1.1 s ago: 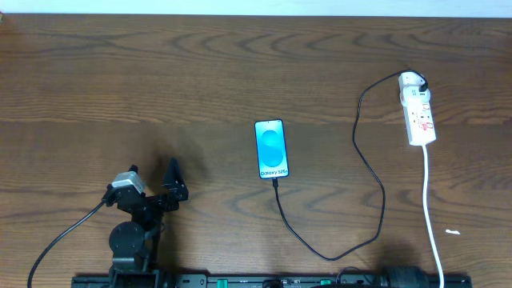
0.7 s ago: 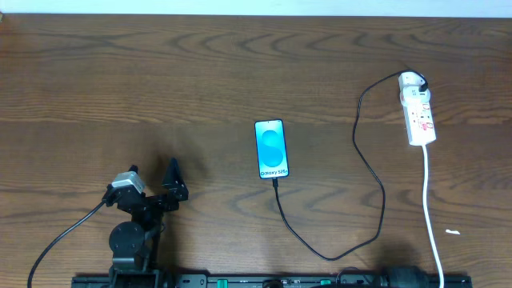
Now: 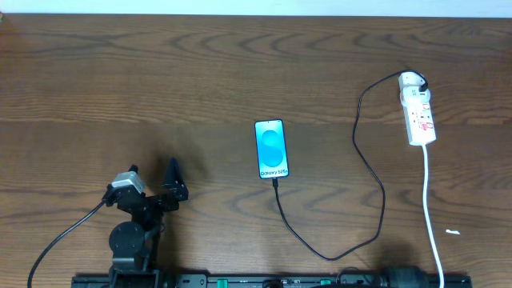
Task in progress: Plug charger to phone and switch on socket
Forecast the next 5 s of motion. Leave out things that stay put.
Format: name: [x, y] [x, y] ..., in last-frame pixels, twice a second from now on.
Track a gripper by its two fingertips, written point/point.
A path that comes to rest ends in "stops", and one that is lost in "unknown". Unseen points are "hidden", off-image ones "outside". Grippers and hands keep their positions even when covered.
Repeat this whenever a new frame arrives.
robot's right gripper: outside outside [469, 179]/outside [427, 165]/[476, 175] [438, 158]/[488, 167] [422, 148]/[466, 157] [415, 146]/[457, 152] [406, 148]/[447, 152] [404, 149]/[444, 153] [407, 148]/[449, 155] [390, 154]/[432, 163]

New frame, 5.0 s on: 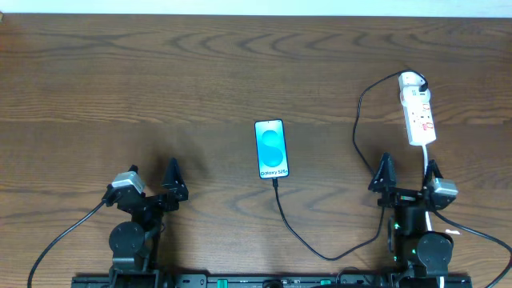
robot's right gripper: [390, 154]/[432, 163] [382, 161]/[426, 167] stops

